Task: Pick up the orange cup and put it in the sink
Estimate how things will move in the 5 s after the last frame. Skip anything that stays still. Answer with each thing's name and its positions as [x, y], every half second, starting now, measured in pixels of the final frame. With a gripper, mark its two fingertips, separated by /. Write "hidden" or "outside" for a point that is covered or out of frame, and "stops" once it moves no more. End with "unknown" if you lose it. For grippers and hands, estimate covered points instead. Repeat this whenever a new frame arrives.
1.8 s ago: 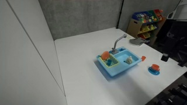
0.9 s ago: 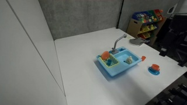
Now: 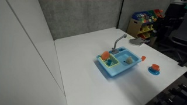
gripper: [166, 37]/[154, 37] [163, 36]/[152, 37] [158, 39]/[149, 40] [158, 39]/[149, 40] [157, 40]/[148, 40] [155, 43]/[146, 44] [153, 46]/[144, 47] [150, 49]/[142, 50] [151, 52]/[143, 53] [151, 53]/[143, 54] [151, 54]/[143, 55]

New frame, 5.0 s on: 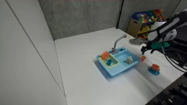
small orange cup: [143, 58] [143, 58] [143, 58] [143, 58] [144, 56] [144, 53] [144, 52] [143, 51] [141, 48] [137, 47] [132, 48]
gripper: [151, 54]/[143, 55] [150, 56]/[142, 57] [148, 57]/[140, 58] [146, 58]/[141, 59] [145, 57]/[142, 58] [146, 53]/[142, 53] [146, 52]/[142, 53] [144, 52]/[141, 52] [143, 48]/[139, 49] [139, 46]/[136, 47] [133, 48]/[131, 49]

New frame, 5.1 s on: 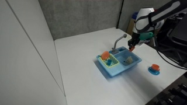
small orange cup: [132, 49] [128, 51] [126, 52] [126, 53] [125, 54] [124, 55] [123, 56] [123, 57] [123, 57] [123, 58] [122, 59]
gripper: [133, 48]/[130, 49] [130, 50]/[127, 51] [127, 51]/[124, 53] [127, 52]/[124, 53] [125, 54]/[123, 55] [125, 55]/[122, 57] [123, 55]/[122, 57] [123, 55]/[122, 58] [123, 55]/[122, 58] [123, 56]/[122, 59] [122, 58]/[122, 60]

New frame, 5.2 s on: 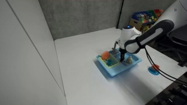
gripper: [122, 58]/[122, 61] [121, 58]/[121, 61] [121, 57]/[121, 62] [121, 55]/[121, 61] [123, 52]/[121, 58] [127, 52]/[124, 58] [130, 53]/[125, 58] [132, 53]/[126, 57] [131, 54]/[125, 58] [133, 56]/[127, 59] [140, 54]/[134, 58]

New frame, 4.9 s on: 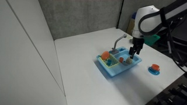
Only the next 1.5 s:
gripper: [138, 54]/[132, 58] [146, 50]/[140, 54] [151, 43]/[145, 47] [157, 33]/[149, 36]

